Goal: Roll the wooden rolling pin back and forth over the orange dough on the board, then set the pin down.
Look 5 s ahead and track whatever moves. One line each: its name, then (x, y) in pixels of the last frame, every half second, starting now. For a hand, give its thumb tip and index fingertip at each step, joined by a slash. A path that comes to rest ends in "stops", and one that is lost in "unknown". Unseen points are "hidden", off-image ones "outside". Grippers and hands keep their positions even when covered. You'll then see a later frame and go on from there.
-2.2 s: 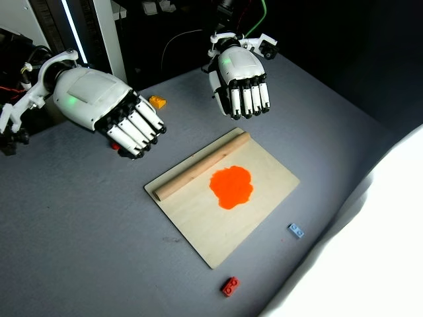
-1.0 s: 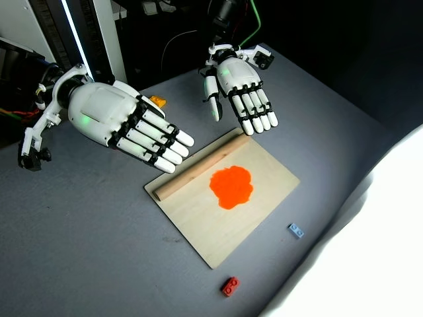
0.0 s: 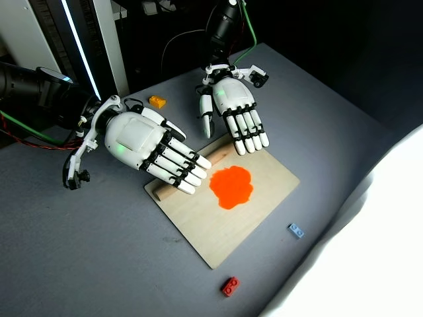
wooden rolling pin: (202, 166) (202, 166) (203, 166) (203, 167) (205, 168) (206, 168) (208, 170) (209, 171) (211, 173) (213, 174) (215, 176)
left white robot hand: (184, 139)/(210, 166) (188, 149)/(212, 176) (190, 153)/(214, 179) (191, 156)/(215, 180) (193, 159)/(217, 184) (196, 162)/(221, 187) (198, 165)/(223, 191) (200, 167)/(225, 194) (202, 168)/(226, 196) (204, 170)/(228, 198) (205, 171)/(230, 200)
right white robot hand: (209, 137)/(242, 155) (212, 141)/(245, 157) (213, 143)/(246, 159) (215, 143)/(248, 160) (216, 145)/(250, 161) (218, 147)/(252, 164) (220, 149)/(254, 166) (222, 150)/(256, 168) (222, 154)/(255, 173) (223, 156)/(256, 175) (225, 157)/(258, 176)

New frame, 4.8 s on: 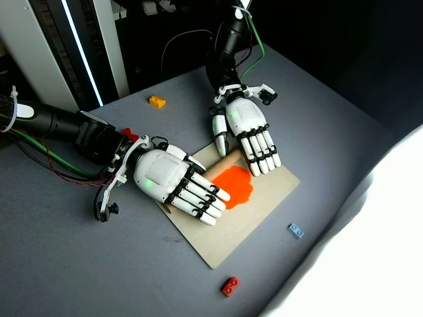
wooden rolling pin: (213, 175) (216, 177) (218, 179) (221, 182) (225, 184) (228, 187) (230, 189) (232, 192) (236, 196) (239, 199) (241, 201)
left white robot hand: (205, 170)/(229, 199) (206, 173)/(230, 203) (209, 174)/(232, 204) (212, 178)/(235, 209) (215, 182)/(237, 213) (217, 184)/(239, 217) (218, 187)/(241, 220) (220, 190)/(242, 224) (222, 195)/(243, 232) (225, 198)/(247, 235) (227, 200)/(249, 238)
right white robot hand: (223, 157)/(256, 176) (227, 157)/(261, 176) (229, 159)/(264, 177) (230, 162)/(266, 180) (232, 164)/(268, 182) (234, 166)/(270, 184) (236, 168)/(272, 187) (238, 171)/(276, 189) (239, 173)/(277, 192) (244, 178)/(282, 197) (246, 181)/(284, 199)

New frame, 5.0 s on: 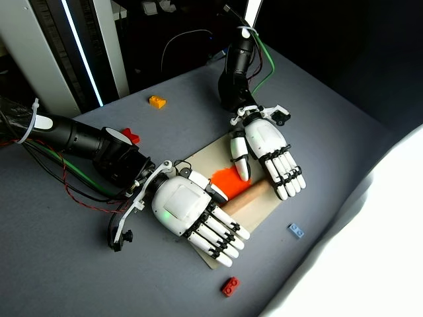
wooden rolling pin: (241, 201) (244, 207) (245, 207) (246, 208) (246, 208) (246, 209) (245, 209) (245, 208) (242, 207) (238, 205) (235, 203)
left white robot hand: (227, 200)/(249, 238) (230, 202)/(252, 240) (230, 202)/(253, 240) (230, 202)/(253, 240) (231, 203)/(253, 240) (231, 203)/(253, 240) (230, 202)/(253, 240) (229, 201)/(251, 239) (229, 199)/(248, 236) (225, 197)/(244, 233) (223, 196)/(241, 232)
right white robot hand: (246, 181)/(284, 199) (246, 184)/(285, 203) (249, 188)/(289, 208) (250, 189)/(290, 209) (252, 191)/(291, 210) (250, 192)/(289, 213) (249, 191)/(287, 213) (247, 189)/(284, 211) (247, 186)/(278, 209) (242, 178)/(273, 201) (241, 173)/(271, 195)

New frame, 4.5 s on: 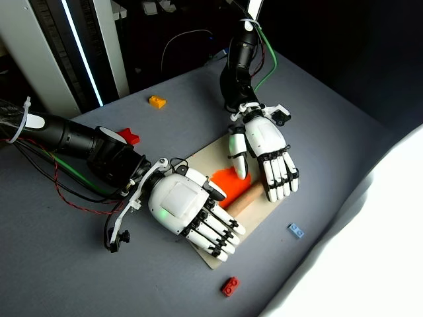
wooden rolling pin: (238, 205) (235, 203) (232, 201) (229, 199) (226, 196) (222, 194) (218, 191) (214, 188) (210, 185) (207, 183) (204, 180)
left white robot hand: (225, 197)/(244, 233) (223, 196)/(241, 232) (220, 195)/(238, 230) (217, 193)/(235, 228) (214, 190)/(232, 225) (211, 188)/(229, 222) (208, 187)/(226, 221) (204, 185)/(221, 219) (200, 182)/(217, 216) (196, 180)/(213, 214) (192, 178)/(209, 211)
right white robot hand: (242, 178)/(273, 201) (241, 173)/(271, 195) (239, 168)/(270, 189) (237, 163)/(267, 183) (234, 159)/(263, 180) (230, 155)/(259, 176) (226, 151)/(255, 173) (222, 148)/(251, 171) (220, 146)/(248, 169) (218, 144)/(245, 168) (216, 142)/(242, 166)

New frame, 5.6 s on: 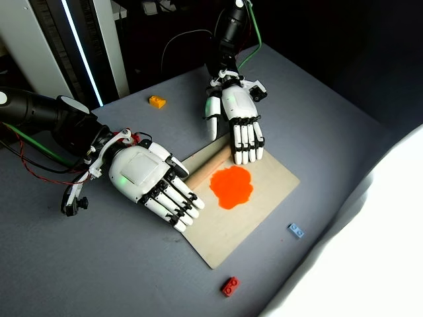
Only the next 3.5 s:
left white robot hand: (188, 175)/(204, 207) (187, 174)/(203, 207) (187, 173)/(203, 207) (187, 173)/(204, 207) (188, 168)/(210, 205) (186, 166)/(213, 210) (188, 158)/(200, 200) (190, 160)/(200, 192)
right white robot hand: (213, 140)/(238, 164) (212, 140)/(238, 164) (213, 139)/(240, 163) (217, 137)/(245, 161) (219, 131)/(249, 157) (204, 118)/(233, 151) (203, 106)/(221, 127) (201, 103)/(219, 120)

